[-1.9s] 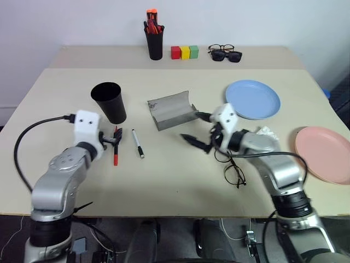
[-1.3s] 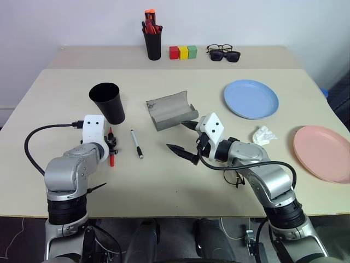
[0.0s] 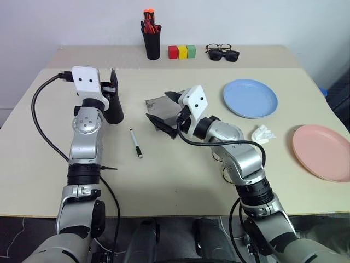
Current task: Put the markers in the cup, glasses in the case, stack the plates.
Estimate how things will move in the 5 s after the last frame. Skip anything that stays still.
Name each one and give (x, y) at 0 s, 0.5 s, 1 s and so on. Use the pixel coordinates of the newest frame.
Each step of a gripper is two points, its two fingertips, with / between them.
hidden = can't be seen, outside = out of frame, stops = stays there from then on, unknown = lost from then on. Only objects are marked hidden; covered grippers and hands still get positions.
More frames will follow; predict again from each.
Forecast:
white marker with black cap: (136, 144) (133, 144) (130, 144) (127, 128) (120, 66) (94, 63) (105, 105) (105, 105) (106, 105) (110, 104) (110, 104)
grey glasses case: (171, 111) (170, 111) (168, 111) (168, 111) (168, 111) (168, 111) (167, 111) (170, 117) (175, 127) (178, 135) (177, 136)
round thin-framed glasses: (228, 165) (227, 164) (226, 164) (226, 163) (226, 163) (226, 163) (225, 163) (226, 163) (226, 163) (229, 164) (224, 152)
left gripper: (89, 69)/(113, 68) (95, 88)/(120, 90) (111, 117)/(126, 118) (124, 125)/(130, 125) (118, 64)/(124, 65) (88, 63)/(100, 63) (123, 89)/(143, 98) (157, 116)/(169, 126) (166, 139)/(170, 142) (170, 136)/(171, 154) (148, 127)/(156, 143)
right gripper: (145, 113)/(164, 92) (152, 116)/(169, 94) (159, 119)/(176, 97) (165, 122)/(180, 100) (159, 123)/(174, 100) (147, 119)/(163, 96) (169, 121)/(184, 97) (191, 136)/(205, 113) (205, 159)/(218, 136) (223, 163)/(236, 150) (220, 149)/(222, 146)

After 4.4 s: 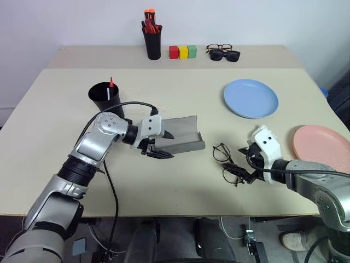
grey glasses case: (178, 135) (178, 136) (173, 137) (173, 138) (174, 137) (175, 137) (175, 141) (175, 147) stops
round thin-framed glasses: (229, 165) (231, 158) (196, 130) (169, 123) (177, 142) (178, 142) hidden hidden hidden hidden hidden
blue plate: (251, 99) (252, 99) (246, 97) (246, 97) (246, 97) (248, 97) (248, 98) (247, 98) (277, 108) (313, 120) (328, 150)
left gripper: (174, 138)/(174, 157) (150, 126)/(159, 143) (137, 130)/(147, 145) (125, 136)/(137, 149) (123, 133)/(135, 145) (155, 107)/(158, 111) (164, 121)/(166, 124) (166, 144)/(168, 147) (171, 137)/(174, 141) (172, 129)/(175, 133) (176, 127)/(178, 131)
right gripper: (221, 165)/(238, 150) (227, 154)/(230, 151) (192, 129)/(194, 126) (165, 124)/(166, 121) (173, 146)/(174, 140) (189, 146)/(193, 130) (211, 140)/(220, 124) (225, 124)/(238, 112) (255, 129)/(264, 120) (290, 139)/(294, 133) (292, 151)/(295, 147)

